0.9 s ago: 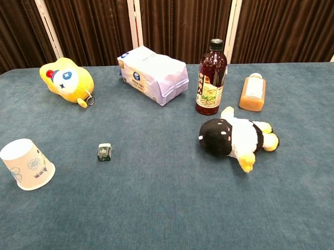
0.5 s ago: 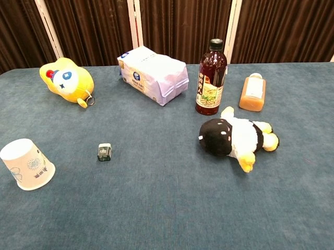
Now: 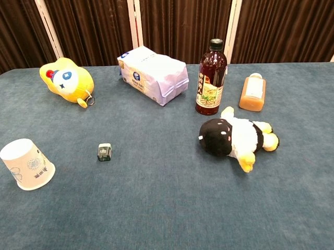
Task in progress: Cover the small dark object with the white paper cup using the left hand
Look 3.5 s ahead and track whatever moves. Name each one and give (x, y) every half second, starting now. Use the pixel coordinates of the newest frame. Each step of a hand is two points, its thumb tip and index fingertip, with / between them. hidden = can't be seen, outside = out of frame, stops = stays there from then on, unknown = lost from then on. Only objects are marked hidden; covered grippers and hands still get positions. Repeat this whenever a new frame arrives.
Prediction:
white paper cup: (28, 165) (28, 165) (33, 161) (45, 150) (76, 130) (97, 135) (100, 141) (100, 142)
left robot hand: outside (0, 161)/(17, 113) (15, 162)/(31, 126) (33, 154)/(47, 125) (64, 133)/(76, 105) (88, 138)/(97, 112) (85, 153)/(104, 103) outside

